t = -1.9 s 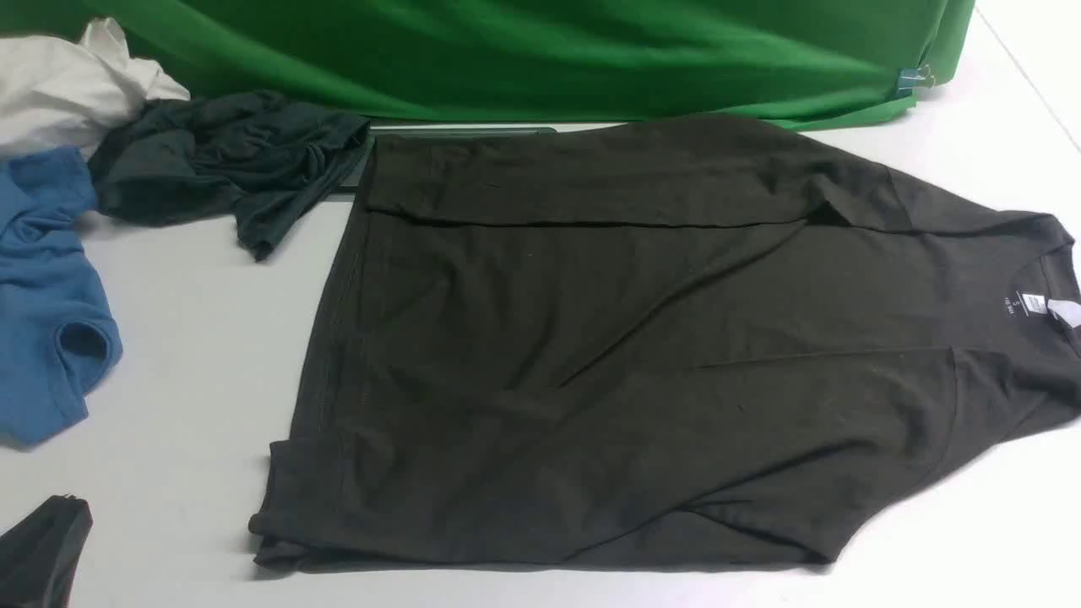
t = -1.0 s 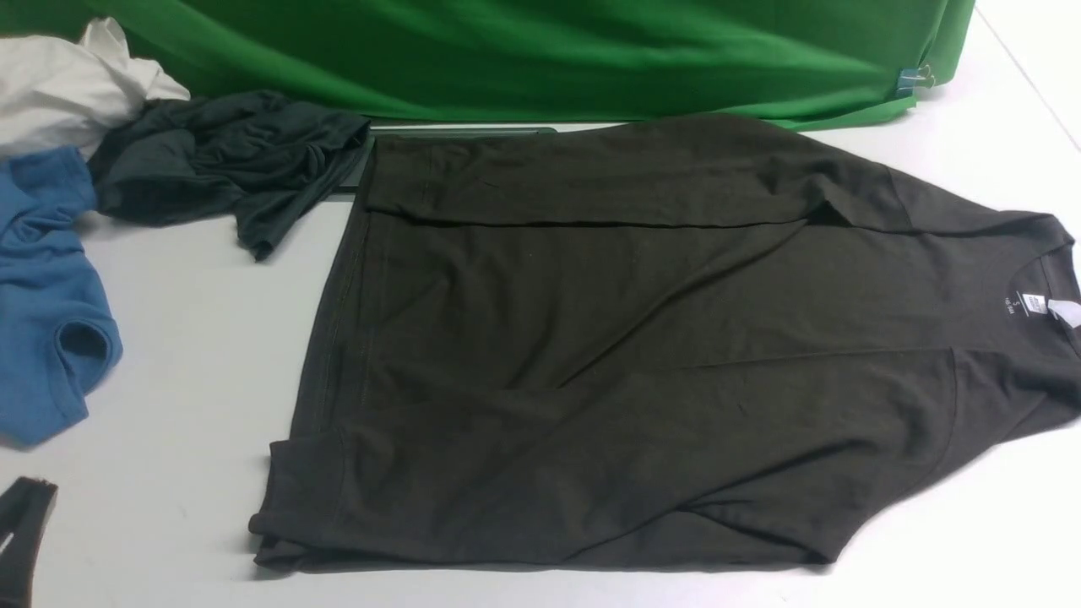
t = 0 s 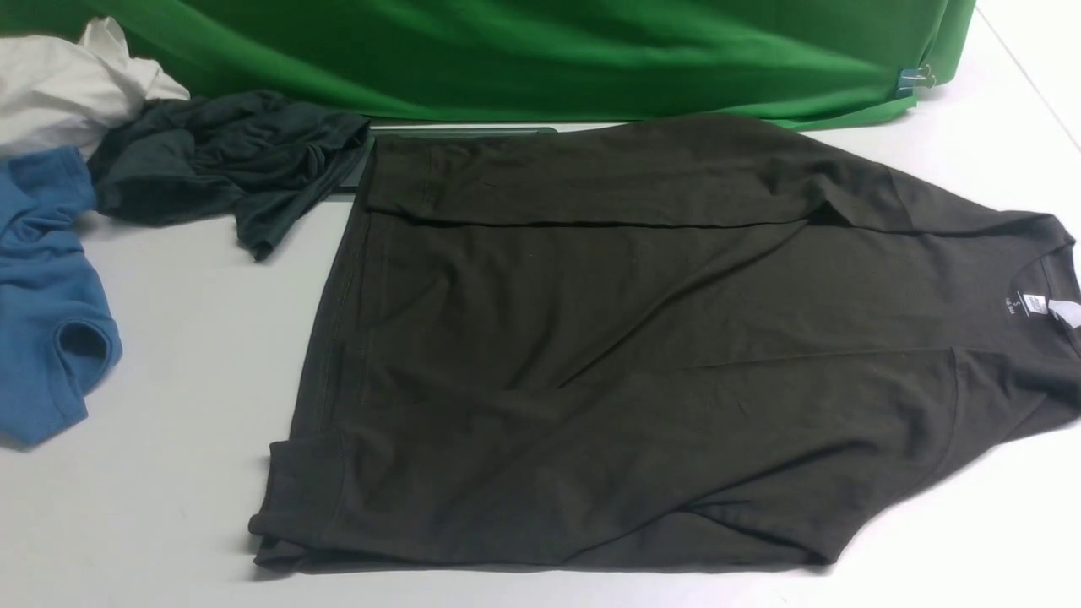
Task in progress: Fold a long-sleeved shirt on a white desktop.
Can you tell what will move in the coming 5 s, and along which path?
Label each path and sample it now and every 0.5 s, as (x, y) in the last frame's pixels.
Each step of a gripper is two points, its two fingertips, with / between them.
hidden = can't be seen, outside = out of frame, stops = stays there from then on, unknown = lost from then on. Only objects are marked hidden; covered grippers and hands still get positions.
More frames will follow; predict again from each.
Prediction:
robot's left gripper: outside outside (85, 155)/(89, 155) (196, 353)/(215, 352) (200, 389)/(276, 400) (258, 453)/(328, 458) (316, 455)/(321, 455) (299, 241)/(305, 242) (322, 260)/(330, 260) (301, 194)/(369, 182) (358, 207)/(408, 188)
robot's right gripper: outside outside outside (1071, 295)/outside (956, 409)/(991, 394) (937, 420)/(971, 404) (937, 421)/(971, 404) (930, 398)/(964, 382) (911, 272)/(947, 256) (888, 218)/(931, 197) (845, 237)/(886, 219)

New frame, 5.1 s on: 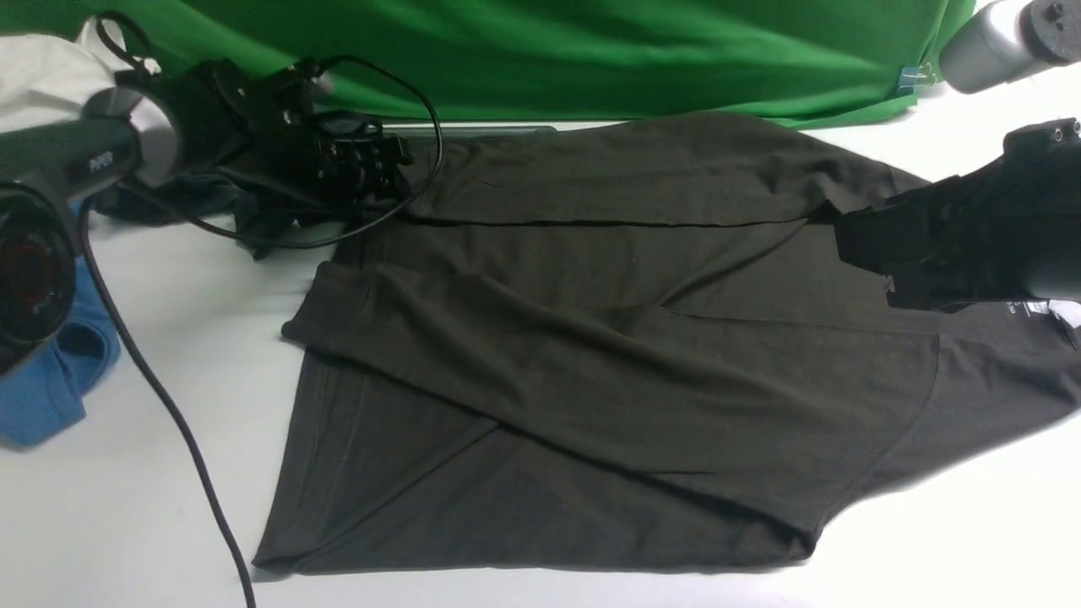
dark gray long-sleeved shirt: (638, 343) (638, 343) (638, 341) (638, 348) (638, 348) (638, 348) (639, 348) (640, 348) (634, 360) (637, 413) (636, 353)
robot's left gripper: (362, 209)/(406, 192) (383, 186)/(386, 185) (376, 138)/(379, 137) (319, 263)/(323, 262) (222, 313)/(291, 308) (251, 555)/(340, 537) (286, 544)/(336, 532) (311, 538)/(315, 537) (280, 536)/(285, 535) (205, 603)/(210, 602) (211, 407)/(215, 406)
robot's right gripper: (845, 237)/(886, 219) (845, 238)/(886, 219) (843, 244)/(884, 226) (860, 251)/(902, 232) (853, 324)/(917, 285) (861, 449)/(923, 407) (854, 599)/(855, 517) (811, 558)/(810, 512) (840, 546)/(840, 541) outside (852, 361)/(853, 357)

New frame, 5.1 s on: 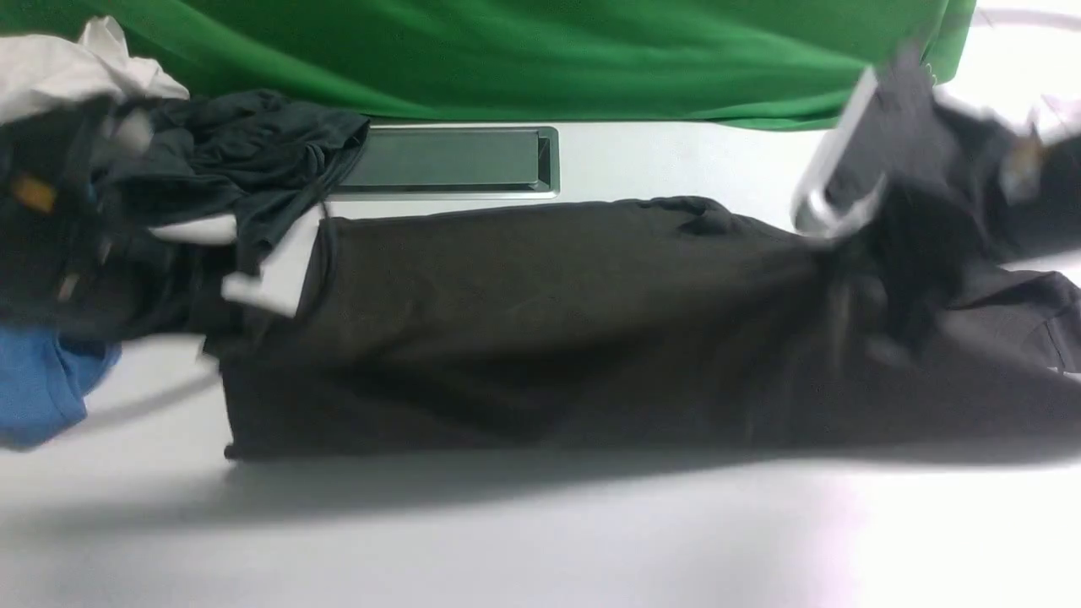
dark gray long-sleeved shirt: (635, 334) (647, 323) (660, 312) (672, 301) (670, 302) (649, 302) (601, 301) (694, 312) (797, 324) stops
robot's left gripper: (225, 323)/(230, 323) (318, 191)/(346, 184) (226, 221)/(316, 207) (255, 399)/(324, 340) (261, 366)/(316, 325) (268, 359)/(281, 351) (186, 191)/(200, 182) (847, 129)/(865, 128) (939, 269)/(1029, 292) (531, 165)/(621, 180) (467, 321)/(551, 337)
robot's right gripper: (832, 264)/(834, 260) (708, 169)/(717, 158) (755, 93)/(839, 71) (820, 219)/(899, 210) (819, 228)/(897, 216) (869, 234)/(876, 233) (959, 140)/(962, 139) (996, 119)/(1001, 118) (1003, 140)/(1013, 138) (930, 198)/(980, 169) (757, 317)/(775, 272)

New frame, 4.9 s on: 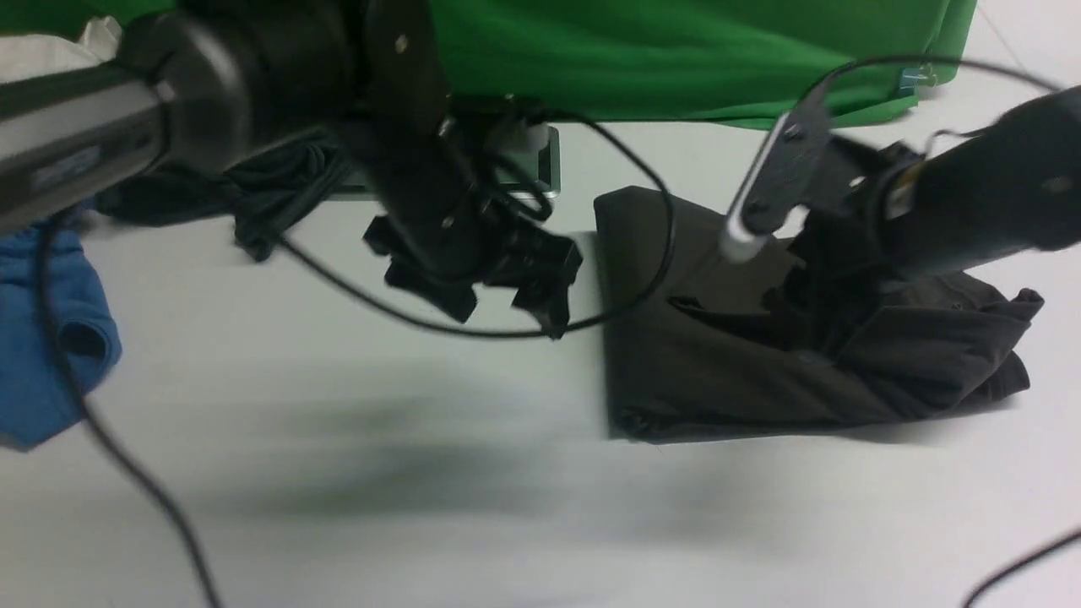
dark gray long-sleeved shirt: (797, 324) (797, 323) (810, 321) (816, 321) (820, 321) (789, 319) (705, 313) (621, 307) (571, 304) stops
robot's left gripper: (476, 311)/(562, 327) (460, 331)/(538, 345) (466, 329)/(539, 342) (540, 288)/(612, 281) (628, 329)/(685, 316) (609, 315)/(617, 314) (409, 280)/(418, 279) (322, 268)/(404, 266) (187, 217)/(265, 223) (142, 519)/(145, 520) outside
robot's right gripper: (772, 307)/(792, 260) (768, 308)/(771, 304) (968, 237)/(976, 236) (988, 156)/(1067, 155) (961, 115)/(1020, 110) (964, 130)/(1022, 124) outside outside outside outside outside

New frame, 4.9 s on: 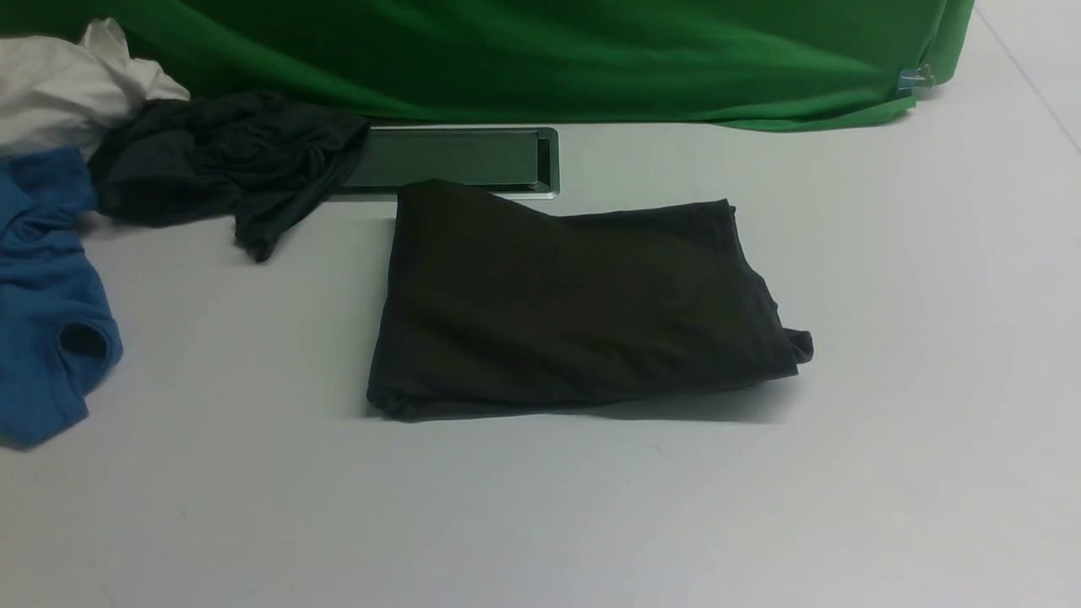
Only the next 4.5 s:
robot's left gripper: outside (27, 491)/(31, 491) (51, 512)/(54, 513) stops

